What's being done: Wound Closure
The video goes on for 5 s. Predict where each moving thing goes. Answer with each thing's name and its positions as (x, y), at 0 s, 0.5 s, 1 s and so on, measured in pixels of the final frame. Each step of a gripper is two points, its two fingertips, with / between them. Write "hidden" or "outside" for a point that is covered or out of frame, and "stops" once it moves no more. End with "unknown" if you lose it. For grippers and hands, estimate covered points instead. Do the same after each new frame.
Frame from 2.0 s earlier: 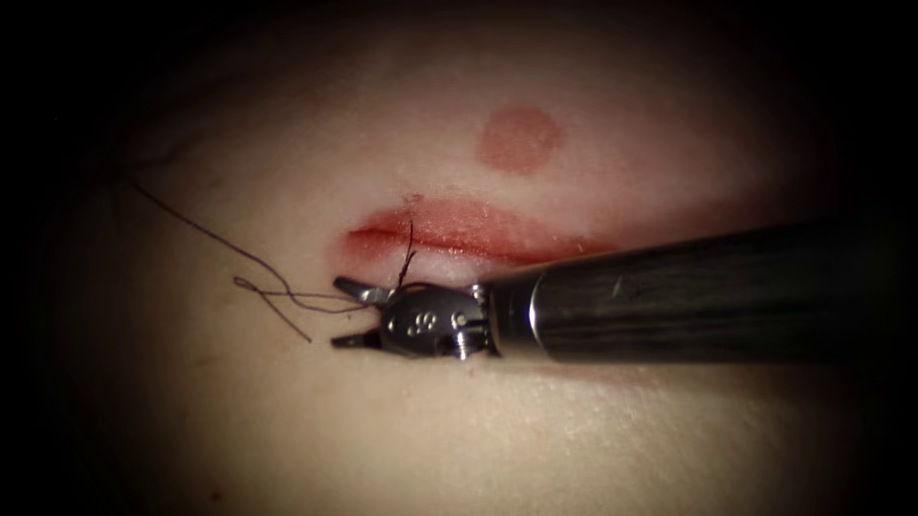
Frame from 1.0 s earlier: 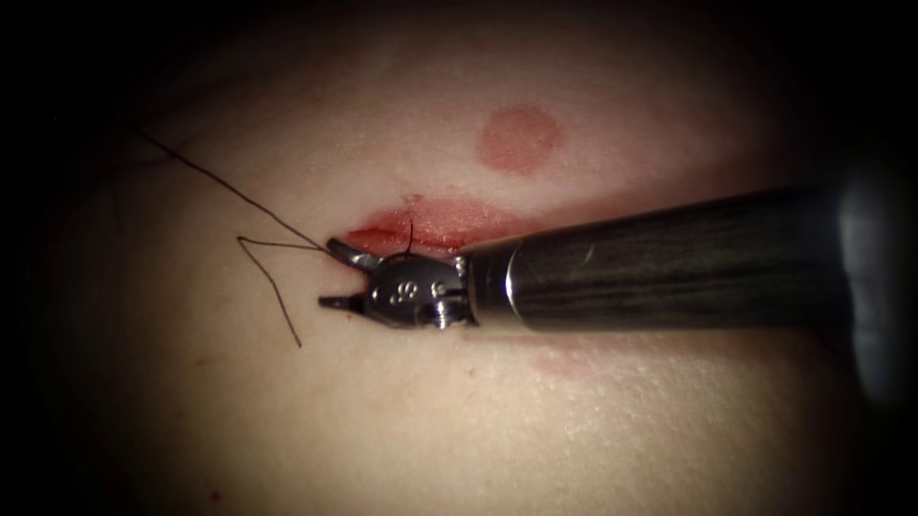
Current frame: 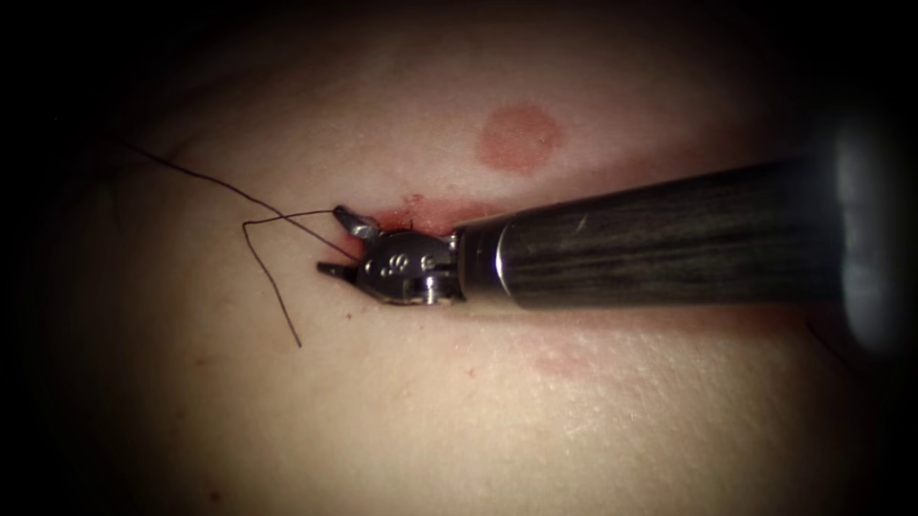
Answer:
short black thread piece: (296, 249) (294, 249) (293, 248) (297, 254) (393, 278) (393, 278) (393, 278) (382, 284) stops
dark needle with black thread: (208, 181) (169, 271) (130, 362) hidden hidden (209, 324) (413, 377) stops
left robot gripper: outside outside outside outside outside outside (339, 198)/(376, 258) (349, 249)/(363, 333) (341, 254)/(345, 338) (334, 258)/(327, 344) (337, 259)/(328, 345)
right robot gripper: (336, 209)/(317, 267) (331, 219)/(318, 256) (326, 228)/(318, 245) (326, 258)/(320, 278) (400, 457)/(393, 514) (483, 403)/(473, 472) (491, 330)/(475, 398) (545, 272)/(528, 343) (547, 259)/(534, 331) (549, 245)/(541, 320) (549, 245)/(541, 320)

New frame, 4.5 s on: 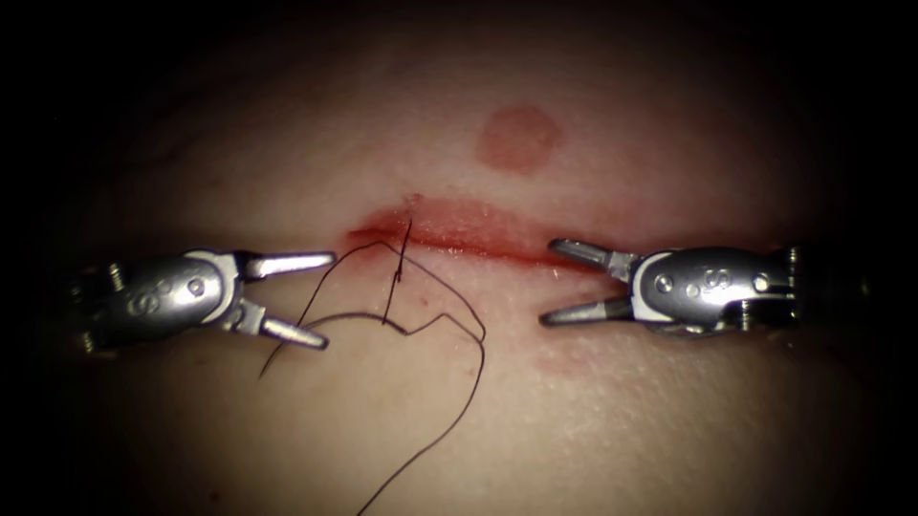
dark needle with black thread: (413, 377) (413, 377) (413, 377) (413, 377) (413, 377) (413, 377) (413, 377) (413, 377) (413, 377) (413, 377) (532, 510)

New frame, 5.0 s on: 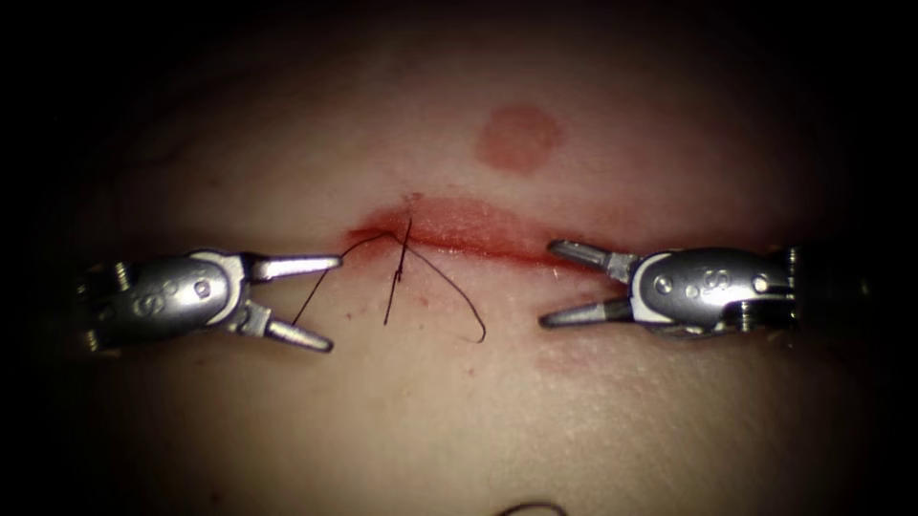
curved silver suture needle: hidden hidden hidden (445, 346) (458, 315) stops
long black suture thread: hidden hidden hidden (634, 111) (600, 83) stops
left robot gripper: (341, 261)/(331, 347) (341, 261)/(331, 347) (341, 261)/(331, 347) (341, 261)/(331, 347) (342, 257)/(335, 342) (342, 248)/(343, 329) (347, 237)/(355, 312) (375, 232)/(381, 298) (424, 282)/(419, 350) (451, 295)/(440, 363) (474, 307)/(457, 375)
right robot gripper: (549, 245)/(541, 320) (549, 245)/(541, 320) (549, 245)/(541, 320) (549, 245)/(541, 320) (551, 243)/(542, 318) (556, 238)/(544, 312) (570, 233)/(557, 308) (615, 234)/(607, 309) (627, 245)/(620, 325) stops

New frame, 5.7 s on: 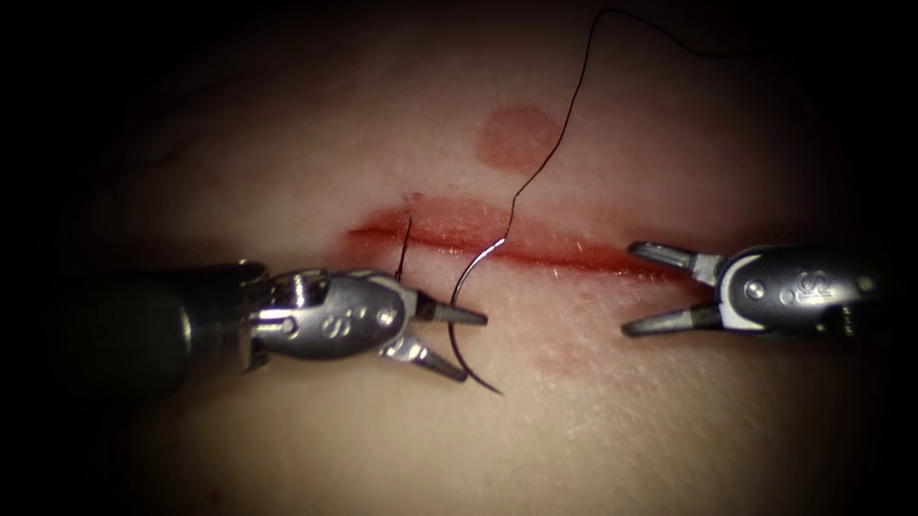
curved silver suture needle: (458, 315) (458, 315) (458, 315) (457, 316) (453, 319) (440, 314) (426, 301) (421, 288) (447, 293) (464, 292) (470, 295)
long black suture thread: (600, 83) (600, 83) (600, 83) (599, 83) (589, 84) (548, 83) (536, 82) (548, 80) (576, 80) (592, 82) (597, 82)
left robot gripper: (486, 320)/(466, 378) (478, 340)/(458, 391) (484, 336)/(465, 384) (482, 346)/(462, 390) (482, 353)/(465, 391) (484, 353)/(475, 373) (469, 350)/(464, 365) (450, 351)/(444, 370) (459, 365)/(448, 383) (474, 367)/(463, 384) (483, 369)/(473, 385)
right robot gripper: (630, 248)/(622, 330) (630, 252)/(622, 333) (629, 253)/(622, 333) (628, 255)/(622, 335) (629, 260)/(623, 339) (630, 265)/(625, 344) (626, 241)/(617, 315) (611, 203)/(601, 266) (559, 192)/(557, 247) (505, 198)/(503, 250) (472, 209)/(470, 256)

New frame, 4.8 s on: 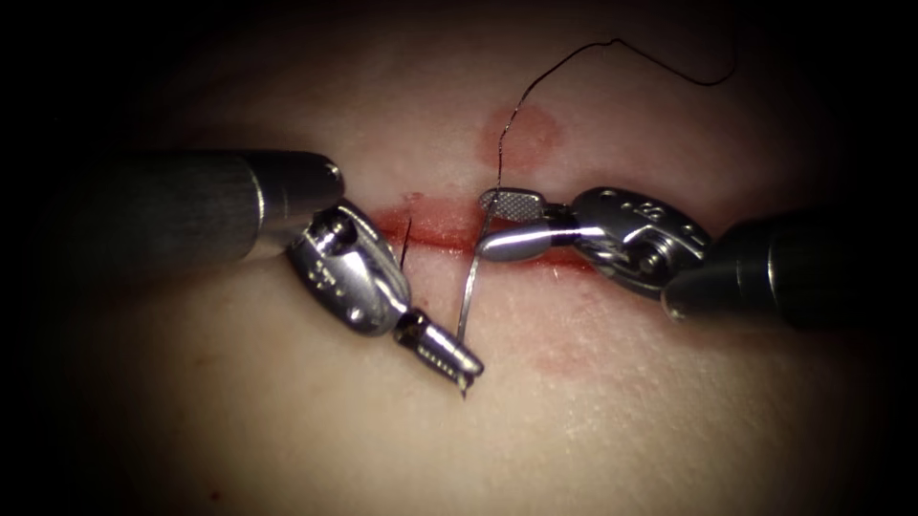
curved silver suture needle: (470, 294) (470, 297) (469, 304) (470, 315) (478, 313) (490, 260) (496, 208) (474, 180) (451, 168) stops
long black suture thread: (597, 82) (596, 82) (592, 83) (586, 86) (592, 85) (598, 61) (592, 52) (589, 97) (530, 123) (512, 133) (509, 136)
left robot gripper: (482, 368)/(472, 384) (484, 371)/(474, 387) (485, 376)/(475, 392) (487, 370)/(472, 397) (489, 324)/(459, 396) (446, 308)/(423, 383) (419, 287)/(417, 343) (424, 296)/(427, 336) (412, 297)/(415, 328) (400, 307)/(404, 337) (393, 315)/(396, 341)
right robot gripper: (480, 201)/(479, 249) (461, 219)/(459, 262) (451, 232)/(451, 262) (448, 246)/(448, 256) (456, 244)/(456, 254) (471, 181)/(471, 195) (476, 125)/(472, 145) (446, 116)/(443, 137) (416, 123)/(415, 141) (409, 129)/(409, 145) (410, 132)/(410, 148)

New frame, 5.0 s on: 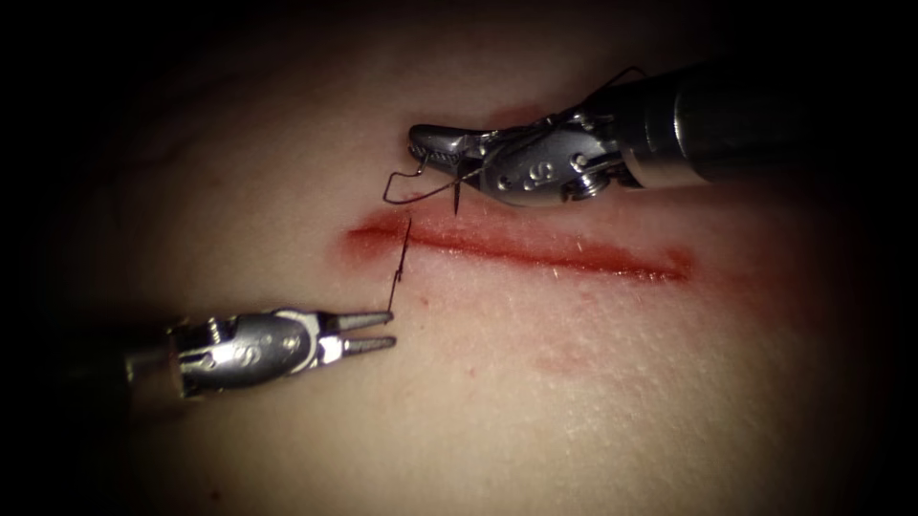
curved silver suture needle: (446, 173) (442, 189) (443, 195) (445, 189) (446, 196) (453, 206) (459, 203) (453, 211) (441, 229) (443, 220) (449, 205)
long black suture thread: (509, 136) (495, 168) (493, 178) (493, 173) (492, 181) (497, 191) (518, 173) (520, 176) (507, 197) (517, 155) (531, 97)
left robot gripper: (393, 315)/(396, 341) (387, 321)/(389, 341) (387, 328)/(390, 347) (425, 302)/(426, 322) (444, 270)/(446, 288) (449, 269)/(450, 286) (451, 278)/(452, 291) (448, 283)/(449, 293) stops
right robot gripper: (410, 132)/(410, 148) (404, 151)/(404, 166) (406, 158)/(406, 172) (409, 152)/(409, 166) (409, 159)/(410, 175) (417, 170)/(416, 184) (427, 168)/(424, 183) (423, 179)/(420, 194) (411, 201)/(408, 215) (416, 188)/(413, 203) (425, 166)/(421, 183)

